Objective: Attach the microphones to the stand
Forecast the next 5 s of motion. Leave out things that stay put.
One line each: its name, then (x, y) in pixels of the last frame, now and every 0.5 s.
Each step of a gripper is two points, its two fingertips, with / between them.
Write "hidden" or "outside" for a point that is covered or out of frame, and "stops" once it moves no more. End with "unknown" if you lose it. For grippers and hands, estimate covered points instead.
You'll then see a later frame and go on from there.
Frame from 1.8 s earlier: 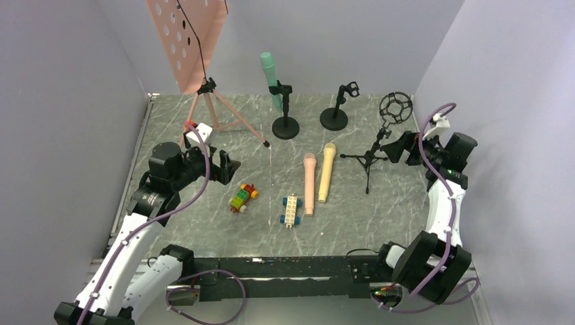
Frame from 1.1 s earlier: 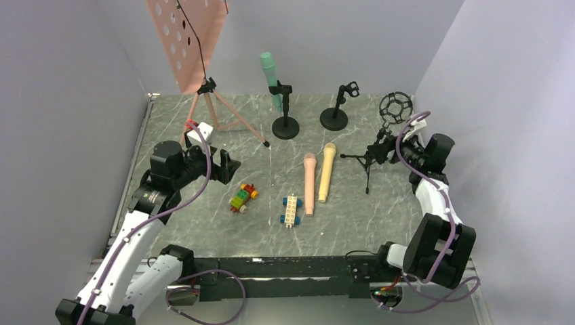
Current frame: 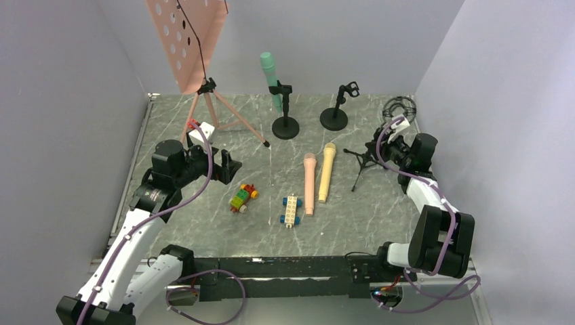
black tripod microphone stand with ring mount: (381, 142) (382, 134) (331, 121) (286, 136) (276, 139) (276, 140) (282, 143) stops
robot's left gripper: (218, 150)/(241, 163) (220, 151)/(241, 164) (210, 149)/(234, 162) (198, 147)/(225, 159) (197, 147)/(224, 159) (198, 147)/(225, 158) (198, 146)/(225, 158) (198, 146)/(225, 158) (208, 149)/(233, 161) (225, 160)/(246, 167) (240, 179)/(264, 184)
robot's right gripper: (367, 143)/(371, 141) (367, 135)/(371, 132) (321, 129)/(322, 124) (278, 147)/(277, 142) (271, 152)/(269, 148) (275, 164)/(269, 151) (285, 168)/(278, 153) (295, 168)/(289, 151) (318, 163)/(319, 144) (328, 159)/(345, 152) (319, 159)/(340, 161)

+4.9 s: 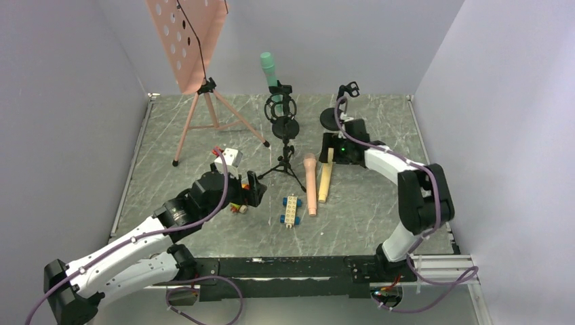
yellow microphone: (326, 171) (328, 172) (334, 173) (339, 170) (332, 171) (326, 179) (324, 183) (319, 182) (305, 179) (276, 152) (266, 110)
robot's left gripper: (241, 179)/(265, 186) (236, 179)/(262, 184) (236, 180)/(261, 185) (260, 175)/(281, 185) (285, 159)/(300, 162) (302, 167)/(317, 167) (310, 172)/(323, 172) (313, 172)/(322, 172) (305, 172)/(314, 175) (269, 144)/(281, 153) (256, 98)/(273, 109)
robot's right gripper: (321, 159)/(342, 160) (325, 163)/(343, 165) (331, 164)/(338, 166) (338, 152)/(345, 152) (322, 168)/(324, 162) (317, 182)/(316, 175) (316, 185)/(315, 177) (316, 185)/(315, 177) (319, 192)/(314, 170) (332, 181)/(332, 157) (332, 179)/(332, 156)

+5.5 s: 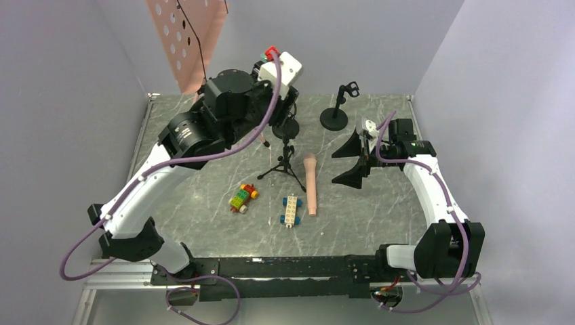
robot's left gripper: (279, 86)/(295, 99) (289, 95)/(303, 109) (290, 99)/(303, 113) (285, 102)/(298, 114) (282, 102)/(295, 114) (277, 105)/(291, 116) (274, 98)/(298, 117) (242, 116)/(268, 133) (204, 148)/(230, 156) (200, 161)/(225, 165) (201, 158)/(225, 163)
robot's right gripper: (332, 179)/(332, 156) (332, 180)/(332, 156) (332, 180)/(332, 156) (334, 180)/(334, 157) (334, 180)/(334, 157) (334, 182)/(333, 159) (334, 183)/(333, 161) (330, 187)/(328, 164) (311, 181)/(314, 159) (296, 159)/(301, 138) (290, 160)/(292, 140)

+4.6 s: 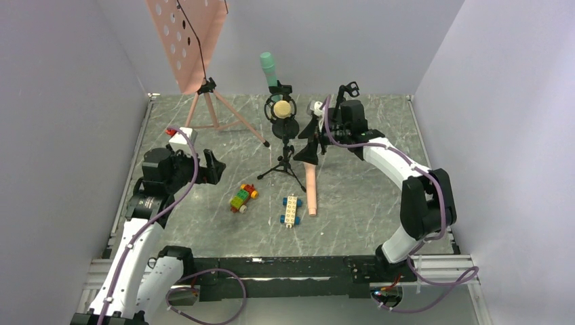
black tripod microphone stand with ring mount: (284, 144) (284, 144) (284, 144) (284, 144) (284, 144) (284, 144) (285, 145) (286, 145) (287, 141) (302, 129) (335, 115)
yellow microphone: (282, 110) (282, 110) (282, 110) (282, 110) (282, 110) (282, 110) (275, 110) (274, 110) (275, 104) (295, 90) (336, 74)
robot's right gripper: (293, 158)/(297, 138) (289, 161)/(291, 141) (287, 156)/(286, 137) (282, 150)/(281, 137) (282, 153)/(282, 141) (281, 150)/(281, 145) (280, 148)/(280, 147) (280, 148)/(280, 148) (283, 141)/(283, 141) (291, 131)/(291, 131) (332, 112)/(332, 112)

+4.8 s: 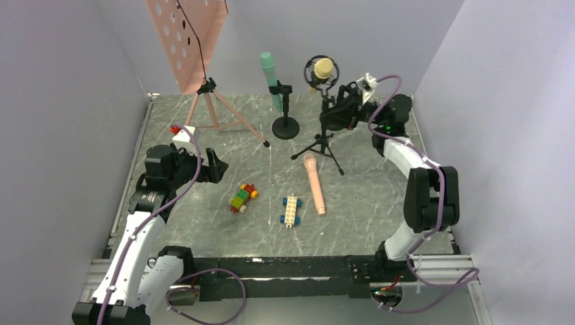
black tripod microphone stand with ring mount: (322, 116) (365, 114) (387, 118) (391, 113) stops
yellow microphone: (321, 75) (371, 73) (398, 78) (401, 75) (401, 75) (402, 75) (406, 77) stops
robot's right gripper: (320, 115)/(320, 114) (363, 111)/(363, 111) (384, 114)/(385, 113) (388, 110)/(388, 110) (387, 109)/(387, 109) (388, 108)/(389, 107) (390, 109)/(392, 107) (391, 117)/(401, 107) (390, 126)/(405, 113) (390, 143)/(410, 128) (331, 146)/(346, 131)

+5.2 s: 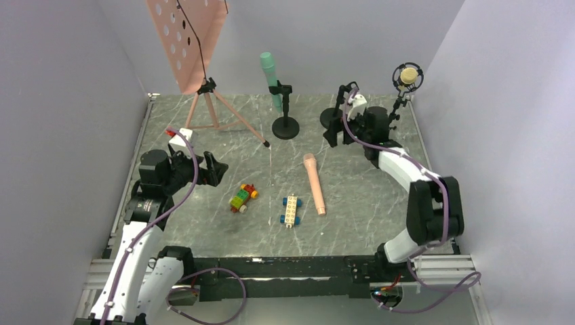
black round-base microphone stand with clip: (338, 108) (338, 108) (338, 108) (338, 108) (337, 109) (334, 112) (326, 111) (296, 131) (285, 155) (284, 159) (285, 161)
robot's right gripper: (324, 134)/(344, 126) (325, 115)/(344, 116) (328, 104)/(345, 105) (331, 106)/(344, 104) (333, 102)/(336, 101) (328, 110)/(331, 108) (319, 107)/(321, 105) (285, 131)/(286, 128) (274, 156)/(275, 153) (274, 158)/(275, 155) (276, 167)/(278, 159)

